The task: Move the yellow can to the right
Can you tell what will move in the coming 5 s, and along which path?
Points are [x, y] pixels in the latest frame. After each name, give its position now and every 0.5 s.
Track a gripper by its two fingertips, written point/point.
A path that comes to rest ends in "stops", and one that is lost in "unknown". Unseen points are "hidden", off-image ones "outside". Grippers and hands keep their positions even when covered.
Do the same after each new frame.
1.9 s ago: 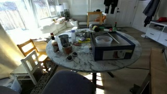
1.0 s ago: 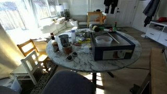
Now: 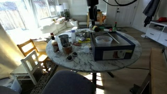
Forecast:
yellow-orange can: [67, 49] [67, 49] [67, 49] [67, 49] [67, 49] [67, 49] [67, 49] [67, 49] [67, 49] [67, 48] [71, 44]
gripper: [96, 21]/[94, 25] [86, 24]/[84, 29] [83, 23]/[81, 28] [80, 30]/[77, 34] [77, 36]/[74, 40] [77, 35]/[73, 39] [75, 40]/[71, 44] [73, 40]/[69, 44] [71, 44]/[68, 46] [69, 45]/[69, 45] [71, 45]/[70, 46]

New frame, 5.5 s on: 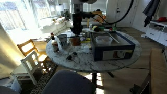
yellow-orange can: [75, 41] [89, 30] [101, 22] [105, 17] [104, 13] [104, 18] [102, 25] [100, 31] [100, 33] stops
gripper: [78, 39]/[78, 39] [92, 26]/[91, 26] [109, 18]/[108, 18] [111, 18]/[110, 18] [110, 10]/[109, 10] [109, 16]/[108, 16] [106, 26]/[105, 26] [103, 30]/[103, 30] [103, 33]/[103, 33] [102, 30]/[98, 29] [104, 22]/[97, 23]

